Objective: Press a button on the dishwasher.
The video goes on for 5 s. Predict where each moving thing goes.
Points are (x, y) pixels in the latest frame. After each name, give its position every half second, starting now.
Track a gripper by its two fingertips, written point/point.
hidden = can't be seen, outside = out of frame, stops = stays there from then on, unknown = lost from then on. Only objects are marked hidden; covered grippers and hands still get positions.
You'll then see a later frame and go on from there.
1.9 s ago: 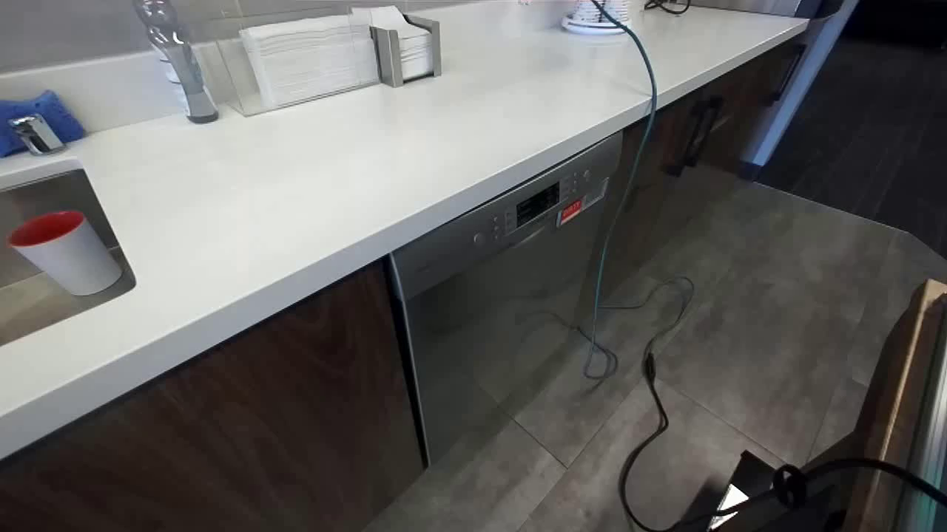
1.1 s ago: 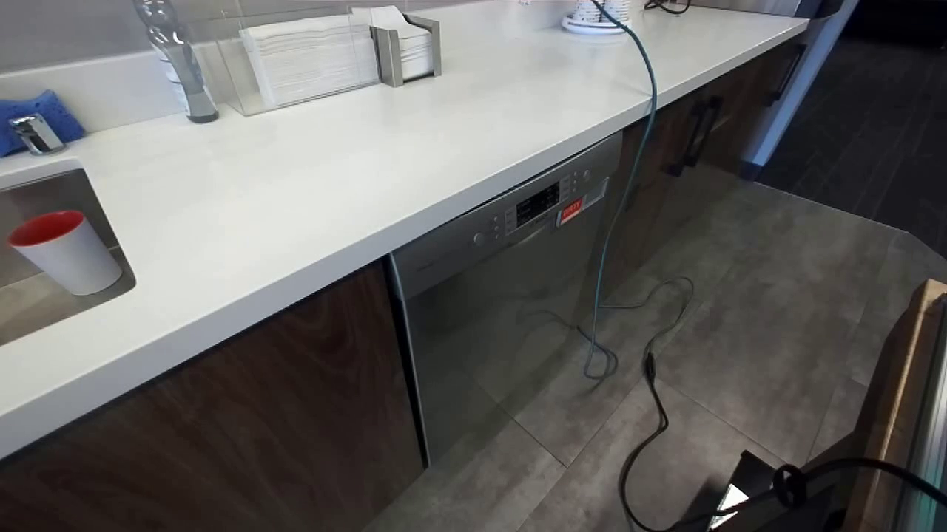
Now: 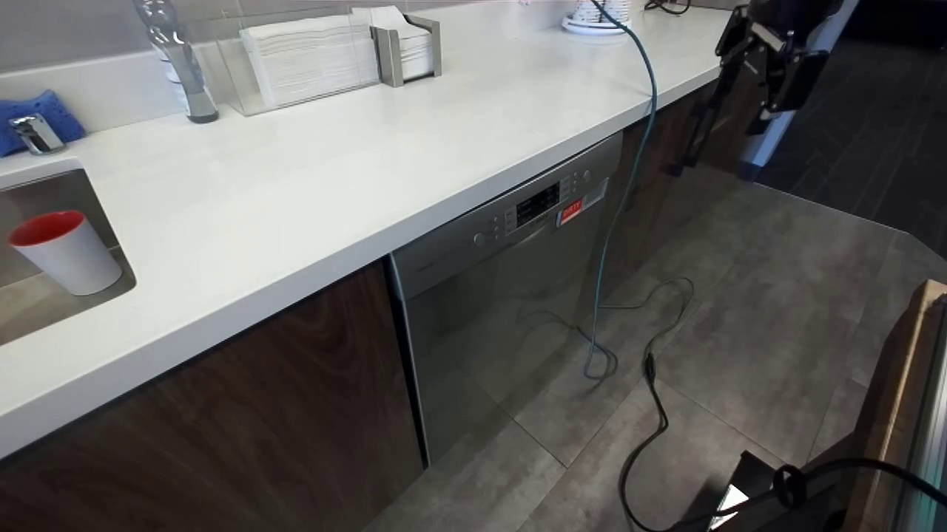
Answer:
gripper: (719, 94)/(750, 130) (701, 110)/(735, 146) (692, 123)/(727, 159) (653, 143)/(690, 179) (642, 163)/(686, 197) (649, 167)/(678, 193) (649, 169)/(655, 176) (636, 180)/(636, 180) (610, 179)/(610, 180) (602, 193)/(602, 194) (593, 190)/(593, 190)

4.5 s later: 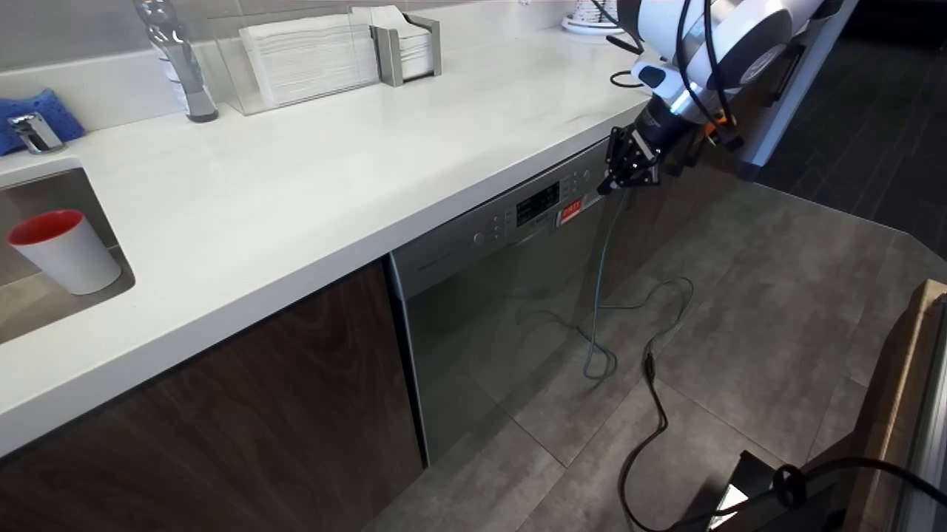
gripper: (602, 192)/(602, 192) (593, 191)/(593, 191) (593, 183)/(593, 183) (595, 190)/(595, 190) (591, 186)/(591, 187) (588, 191)/(588, 192) (588, 192)/(588, 193) (590, 191)/(590, 191) (590, 191)/(590, 191) (585, 188)/(585, 189) (583, 186)/(583, 186)

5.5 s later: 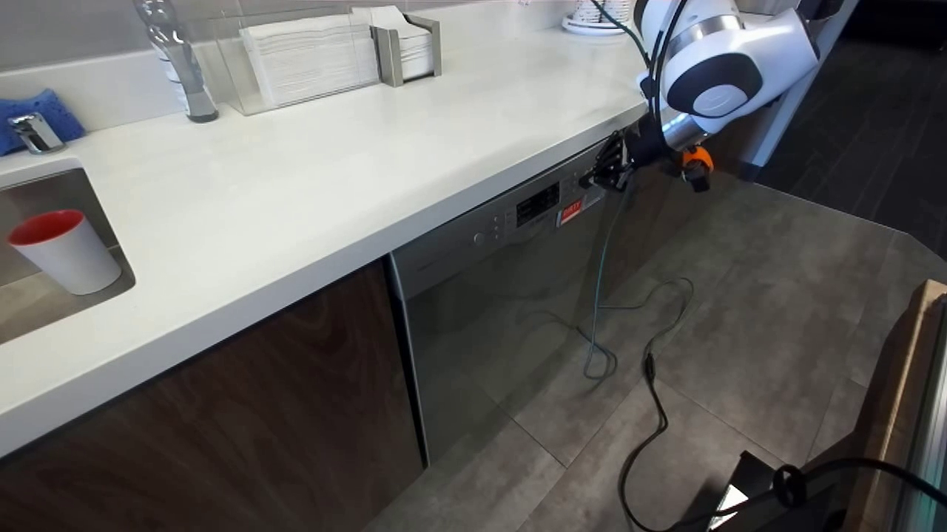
gripper: (582, 185)/(582, 185) (582, 185)/(582, 185) (581, 185)/(581, 185) (581, 186)/(581, 186) (580, 185)/(580, 186) (580, 186)/(579, 186) (579, 185)/(579, 186) (583, 175)/(583, 176) (594, 173)/(592, 179) (607, 161)/(607, 189) (612, 150)/(618, 191)

